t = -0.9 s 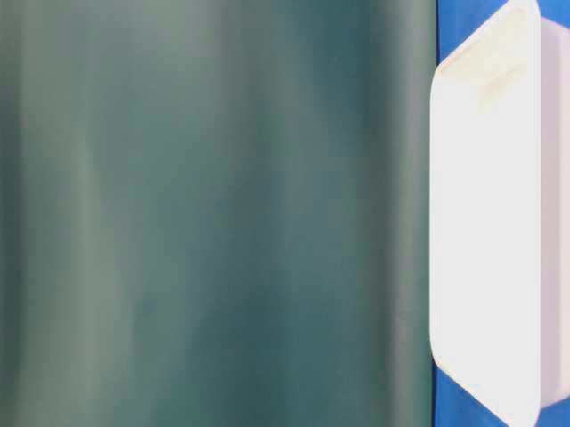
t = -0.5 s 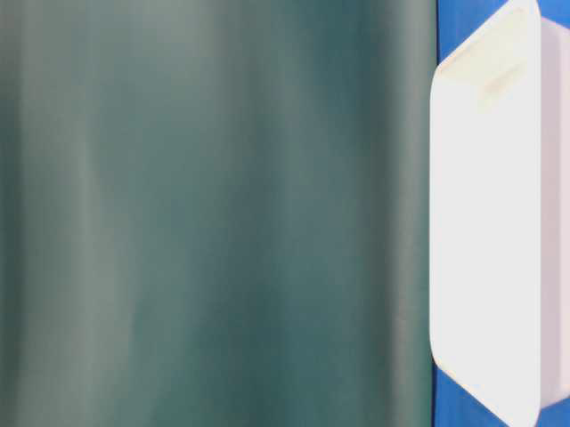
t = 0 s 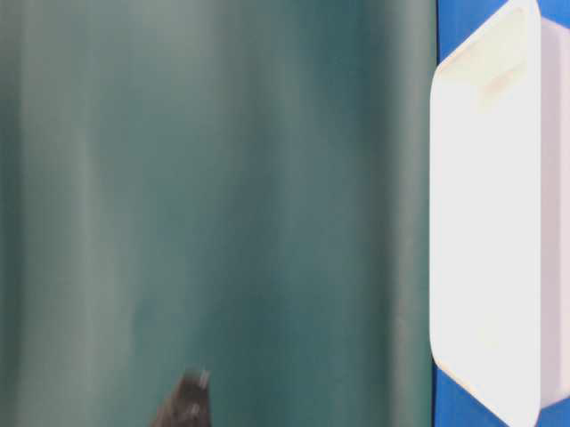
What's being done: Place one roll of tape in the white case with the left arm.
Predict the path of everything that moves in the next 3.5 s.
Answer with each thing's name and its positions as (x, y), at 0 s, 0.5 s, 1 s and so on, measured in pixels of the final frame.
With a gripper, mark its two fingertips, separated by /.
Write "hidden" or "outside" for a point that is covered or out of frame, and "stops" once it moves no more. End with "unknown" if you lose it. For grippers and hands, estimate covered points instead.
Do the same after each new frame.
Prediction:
red tape roll: hidden hidden hidden hidden hidden (430, 231) (453, 236) (475, 240)
black and white gripper: outside outside outside outside outside (462, 222)/(443, 220) (482, 225)/(466, 224) (501, 227)/(488, 228)

